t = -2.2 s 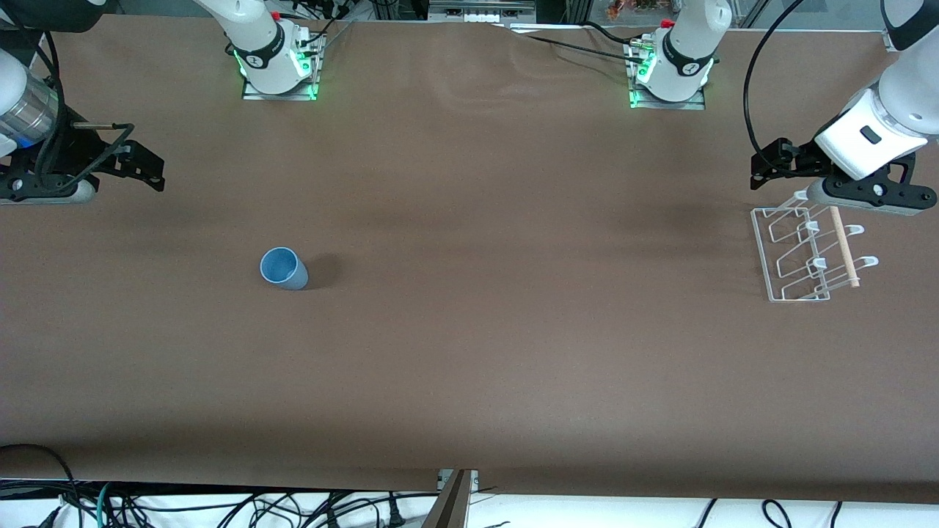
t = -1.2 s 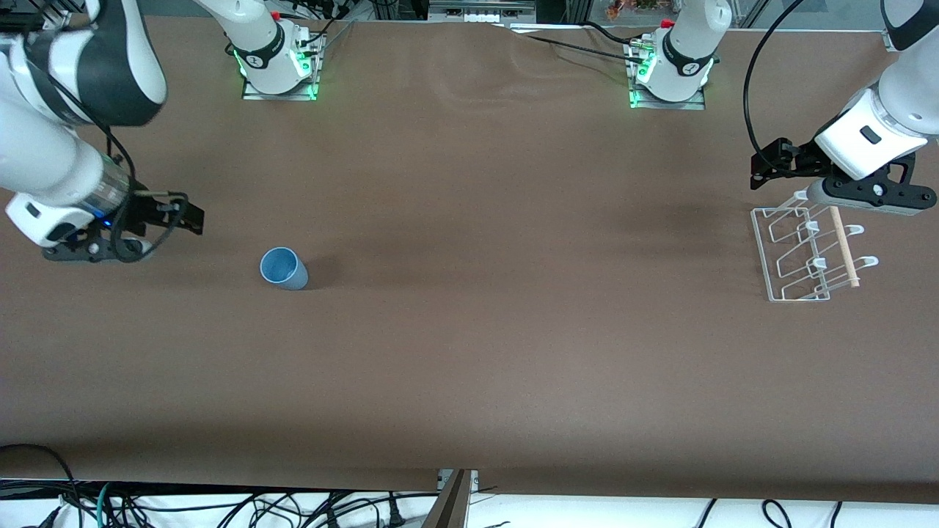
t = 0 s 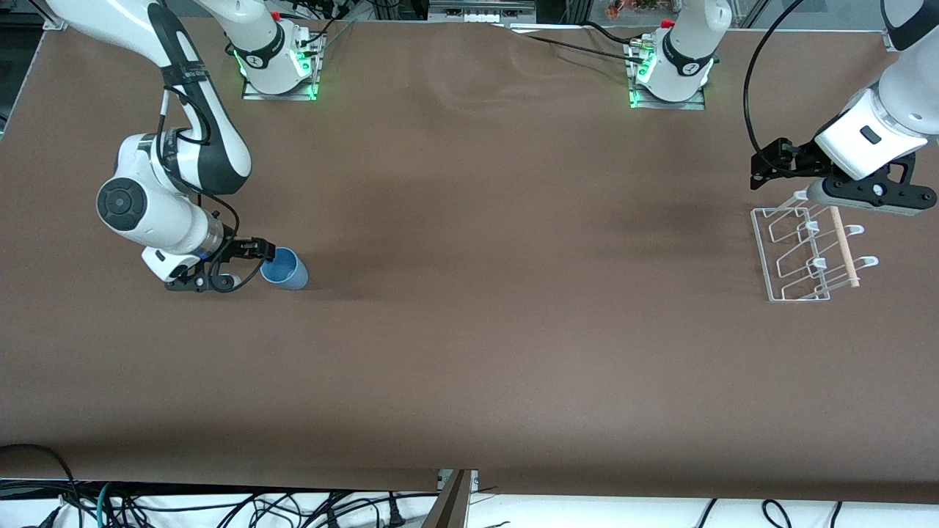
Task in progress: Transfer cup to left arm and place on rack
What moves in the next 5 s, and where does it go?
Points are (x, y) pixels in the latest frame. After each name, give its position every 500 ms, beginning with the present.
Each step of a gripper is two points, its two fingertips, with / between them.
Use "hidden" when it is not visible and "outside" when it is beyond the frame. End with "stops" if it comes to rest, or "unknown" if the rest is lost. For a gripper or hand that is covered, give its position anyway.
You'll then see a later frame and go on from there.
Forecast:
blue plastic cup: (283, 268) (284, 269) (287, 270) (300, 275) (355, 284) (426, 283) (486, 273) (531, 255) (551, 242) (556, 239) (558, 237)
robot's left gripper: (753, 185)/(810, 193) (753, 185)/(810, 193) (753, 185)/(810, 193) (753, 185)/(810, 193) (753, 185)/(810, 193) (736, 186)/(788, 197) (678, 218)/(716, 247) (613, 228)/(635, 273) (575, 225)/(581, 276) (563, 221)/(561, 272) (570, 214)/(566, 265)
robot's right gripper: (229, 258)/(269, 257) (242, 258)/(274, 258) (266, 259)/(269, 259) (274, 273)/(276, 273) (334, 281)/(336, 281) (401, 280)/(403, 280) (465, 267)/(466, 268) (512, 247)/(514, 247) (531, 232)/(533, 233) stops

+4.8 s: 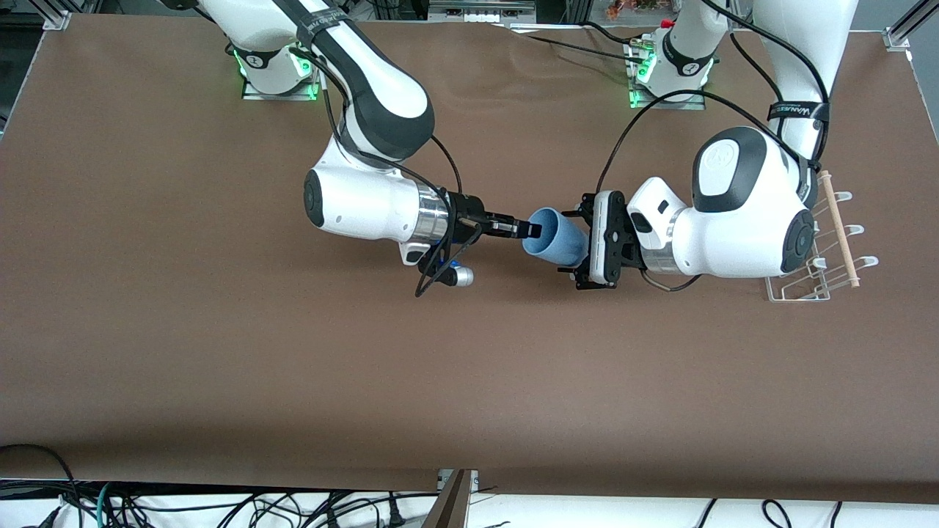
blue plastic cup: (558, 238) (560, 236) (560, 233) (587, 228) (647, 240) (712, 246) hidden (836, 235) (843, 244) (856, 262) (842, 259)
robot's left gripper: (565, 217)/(561, 268) (568, 220)/(565, 261) (568, 220)/(564, 260) (595, 209)/(593, 248) (655, 217)/(661, 254) (730, 219)/(746, 254) (793, 209)/(815, 244) (826, 191)/(851, 226) (836, 215)/(858, 250) (862, 242)/(883, 276) (851, 240)/(872, 272)
robot's right gripper: (535, 231)/(538, 231) (538, 228)/(540, 228) (536, 229)/(542, 230) (481, 248)/(507, 256) (373, 276)/(411, 282) (248, 278)/(293, 287) (131, 248)/(186, 258) (94, 220)/(154, 227) stops

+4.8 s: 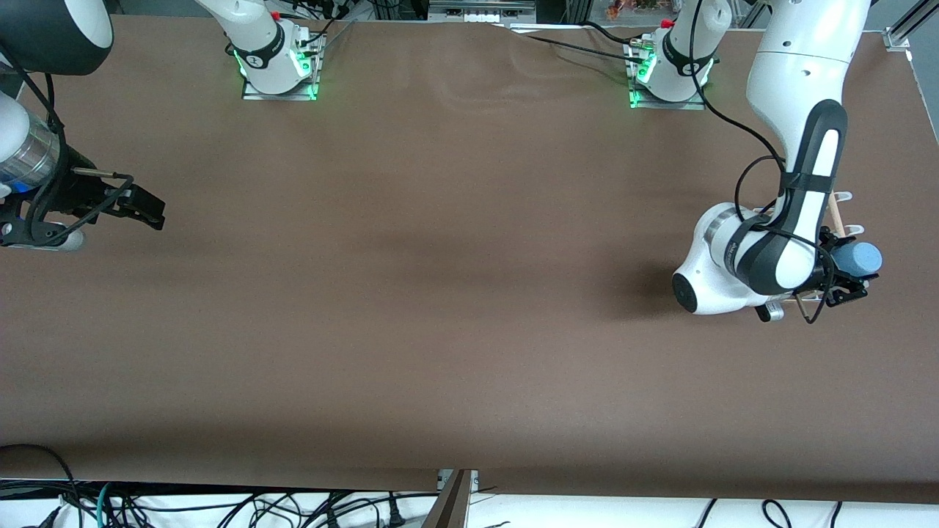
blue plastic cup: (845, 263) (836, 254) (826, 247) (820, 250) (816, 253) (809, 262) (803, 270) hidden hidden (803, 270) (803, 270)
robot's left gripper: (853, 242)/(873, 275) (844, 233)/(865, 265) (834, 227)/(854, 257) (828, 231)/(847, 261) (826, 235)/(844, 264) (820, 233)/(843, 270) (832, 241)/(863, 277) (814, 240)/(864, 267) (778, 237)/(838, 254) (772, 219)/(832, 224) (776, 198)/(832, 201)

